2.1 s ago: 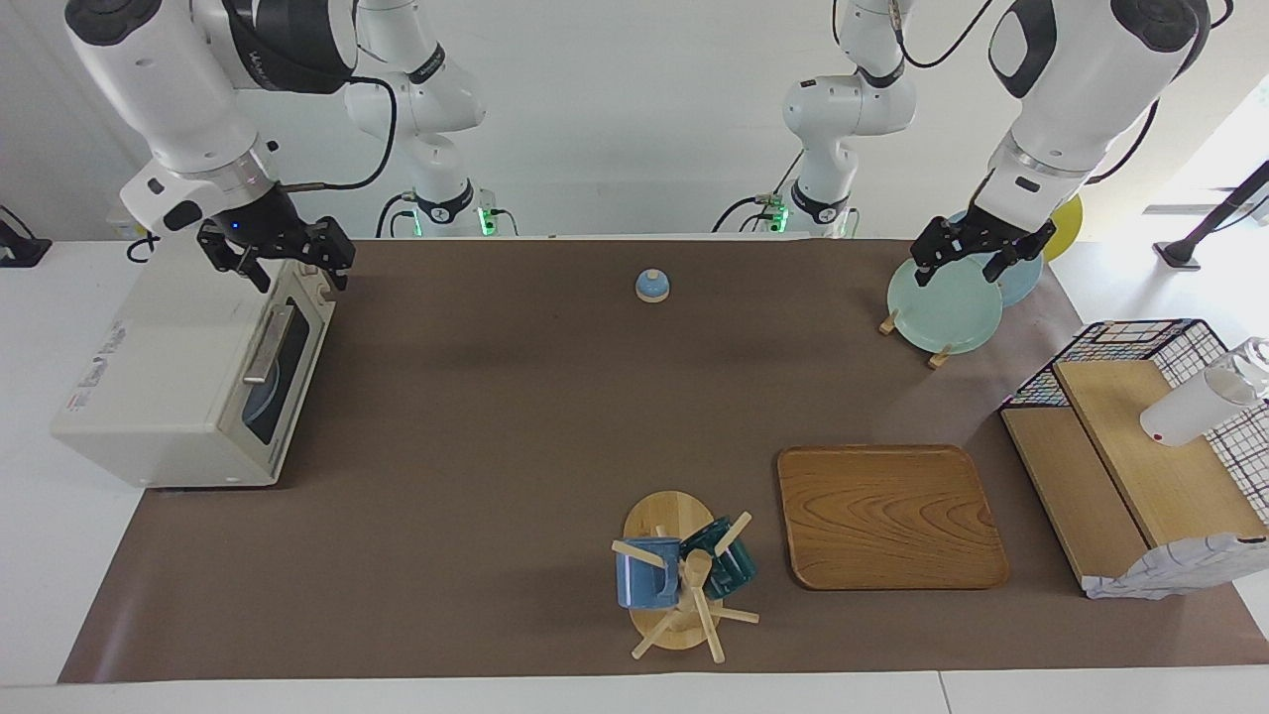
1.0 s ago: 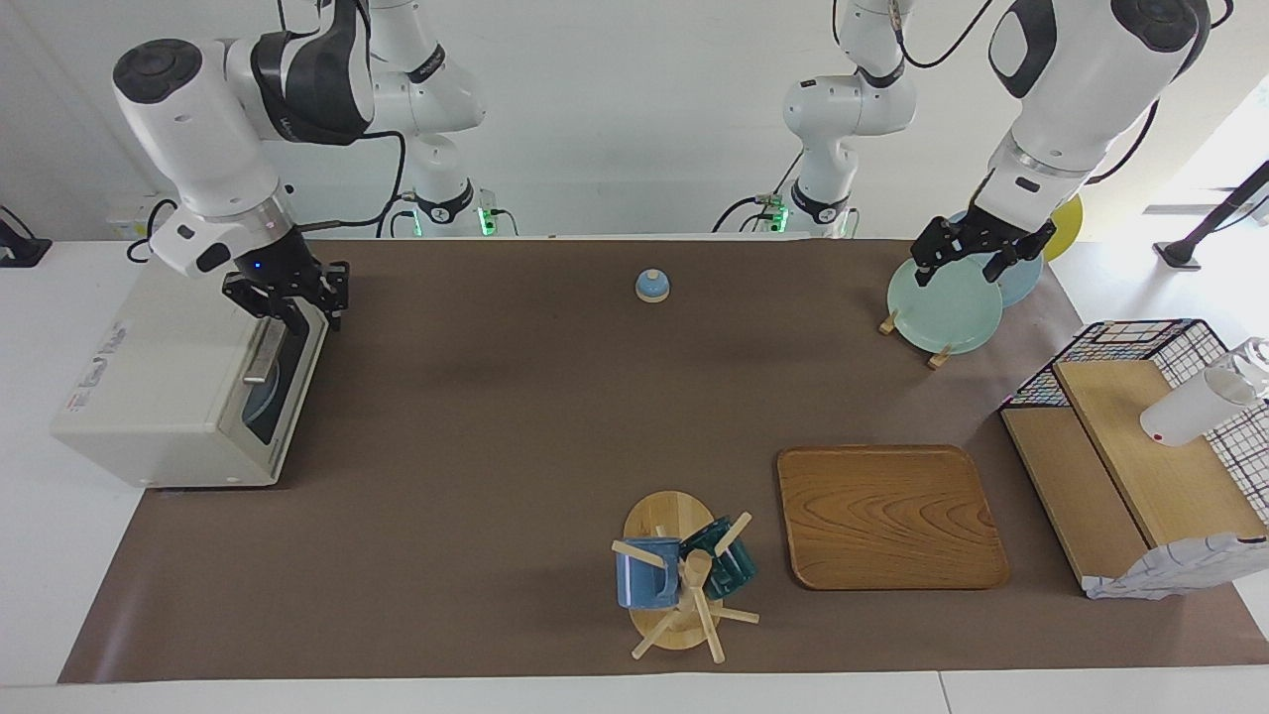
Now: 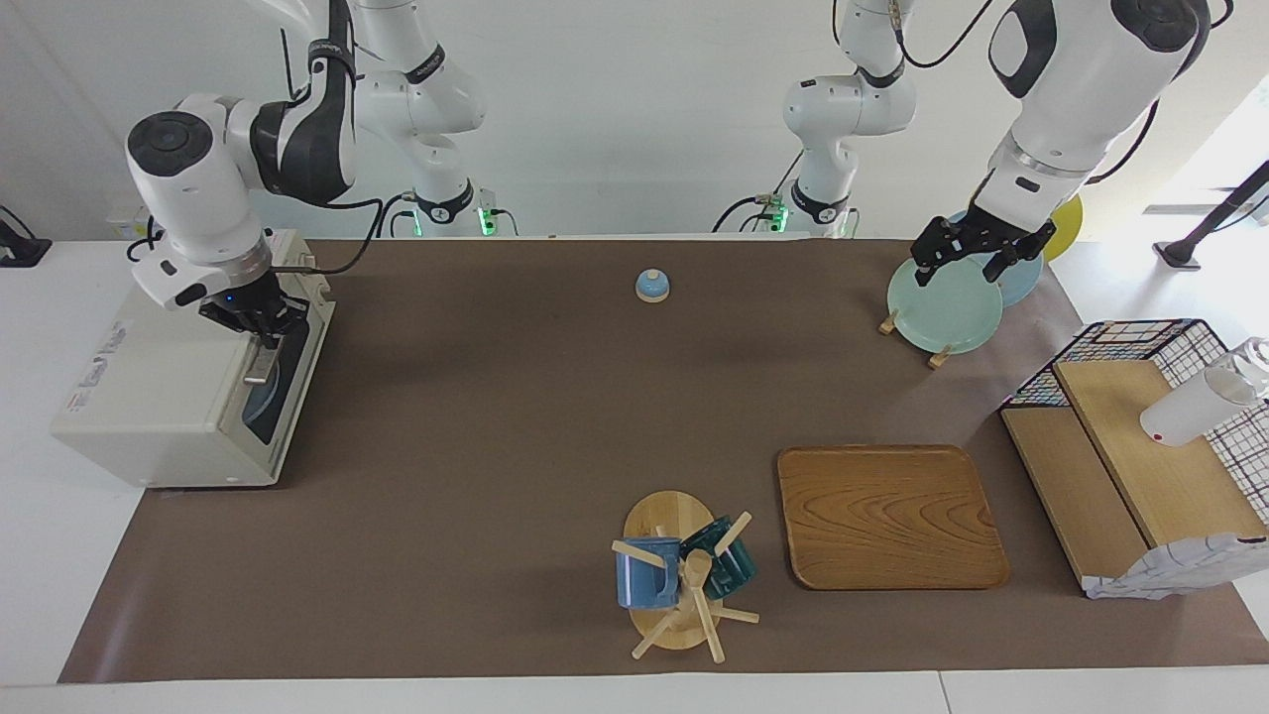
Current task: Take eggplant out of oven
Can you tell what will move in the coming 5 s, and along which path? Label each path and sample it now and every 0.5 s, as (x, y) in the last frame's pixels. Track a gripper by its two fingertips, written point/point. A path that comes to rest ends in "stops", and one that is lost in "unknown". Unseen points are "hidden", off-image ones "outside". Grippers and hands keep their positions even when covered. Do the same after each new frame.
oven door with glass window: (288, 375) (294, 378) (311, 384) (330, 392) (341, 398) stops
light blue plate: (252, 385) (252, 385) (256, 385) (266, 386) (276, 387) (286, 388) (288, 389) (288, 389) (288, 389) (289, 385) (335, 381)
dark purple eggplant: hidden hidden hidden (239, 397) (252, 396) (267, 393) (265, 393) (264, 393) (264, 393) (271, 389) (303, 385)
robot's right gripper: (270, 344)/(271, 344) (289, 353)/(290, 353) (354, 381)/(355, 381) (378, 396)/(379, 396) (396, 410)/(396, 410) (419, 405)/(419, 405) (383, 371)/(398, 372) (327, 364)/(345, 365) (335, 379)/(353, 378) (343, 373)/(345, 373) (483, 345)/(485, 345)

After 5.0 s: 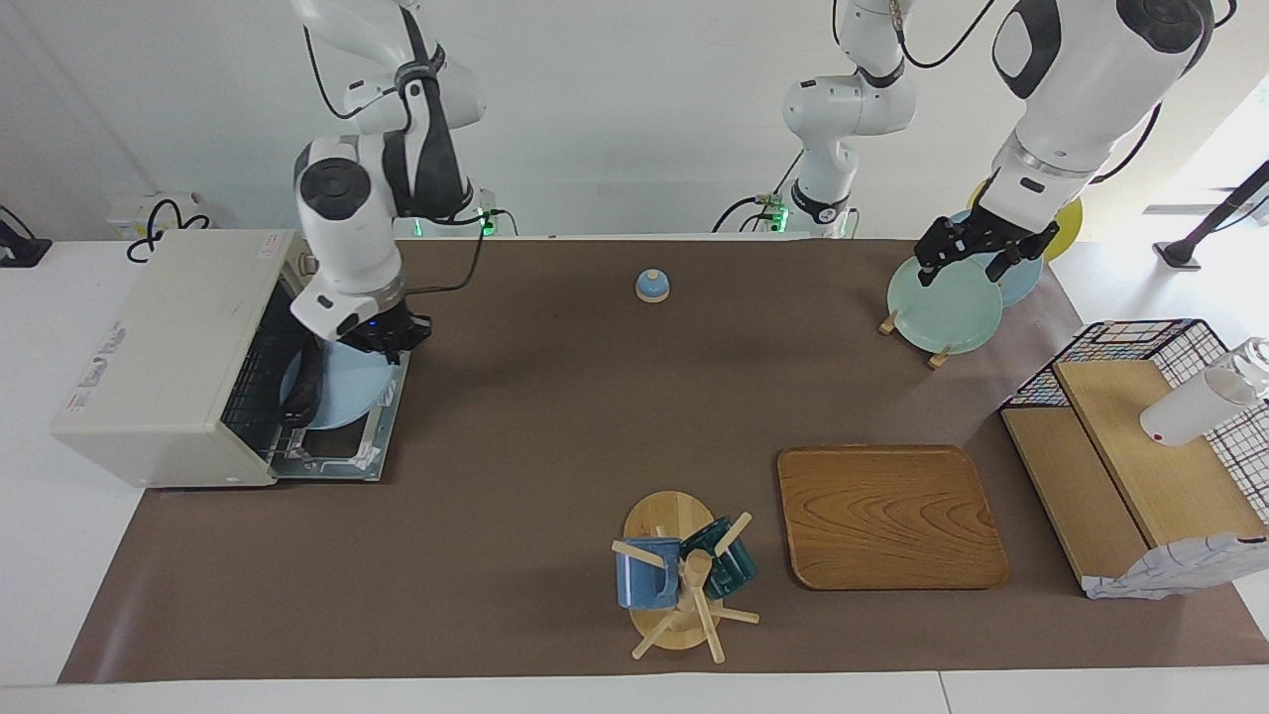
oven door with glass window: (347, 401) (347, 401) (347, 401) (347, 401) (347, 401) (347, 401) (347, 401) (344, 399) (320, 389) (291, 377) (288, 375)
light blue plate: (335, 381) (507, 348) (648, 365) stops
dark purple eggplant: (303, 385) (493, 348) (625, 363) (646, 373) (634, 371) (629, 369) (629, 369) (629, 369) (631, 369) (639, 371) (671, 376)
robot's left gripper: (928, 281)/(991, 276) (931, 281)/(994, 276) (932, 282)/(995, 276) (934, 285)/(997, 279) (905, 296)/(968, 291) (745, 324)/(803, 321) (619, 343)/(671, 347) (596, 372)/(645, 376) (607, 380)/(651, 384) (623, 388)/(650, 390) (641, 386)/(664, 387)
robot's right gripper: (483, 345)/(485, 345) (617, 346)/(618, 346) (701, 362)/(702, 362) (693, 373)/(719, 374) (545, 374)/(560, 376) (436, 406)/(437, 406) (408, 411)/(409, 411) (400, 412)/(400, 412) (357, 384)/(358, 384) (282, 356)/(283, 356) (277, 303)/(287, 303)

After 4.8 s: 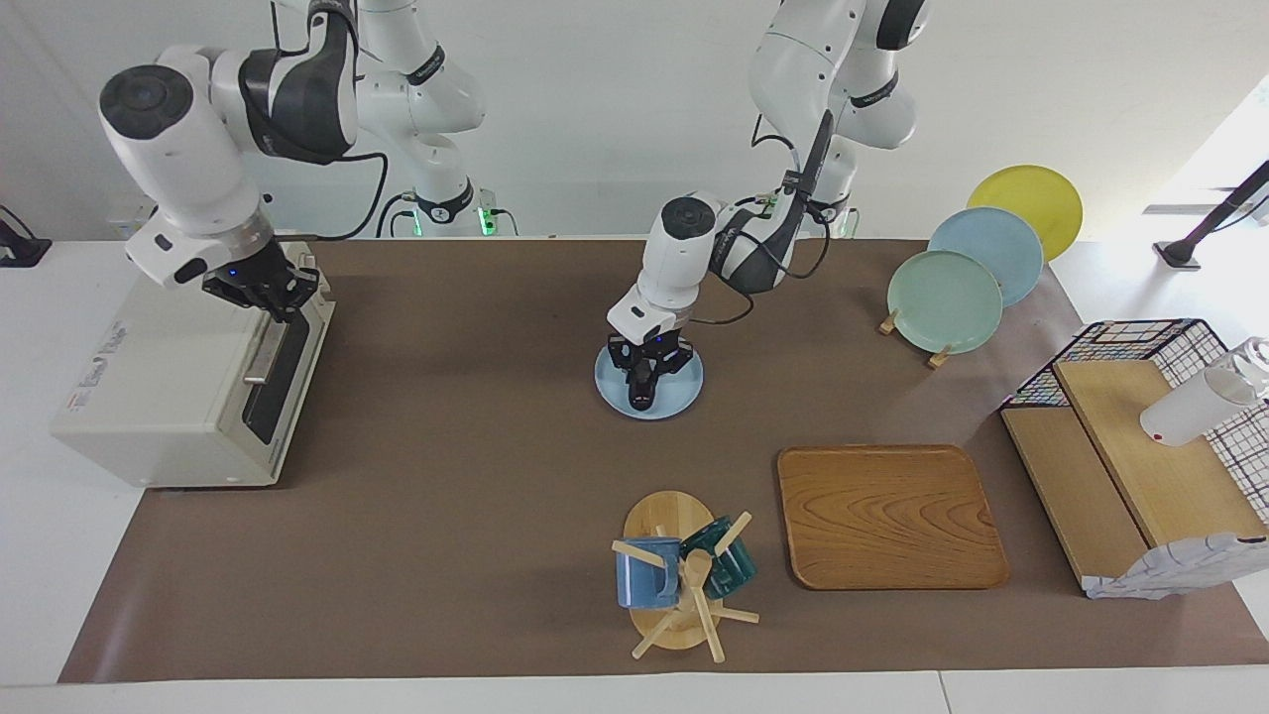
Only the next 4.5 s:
dark purple eggplant: (642, 371) (713, 384) (855, 438) (895, 498) (896, 506) (890, 508) stops
robot's left gripper: (627, 385)/(650, 387) (694, 395)/(719, 393) (844, 454)/(869, 451) (889, 510)/(915, 508) (886, 517)/(914, 516) (895, 495)/(953, 491) (933, 355)/(999, 351) (924, 256)/(988, 252) (927, 270)/(990, 265) (925, 289)/(988, 284)
robot's right gripper: (280, 320)/(287, 320) (293, 305)/(310, 304) (267, 300)/(336, 296) (260, 293)/(333, 289) (277, 282)/(350, 281) stops

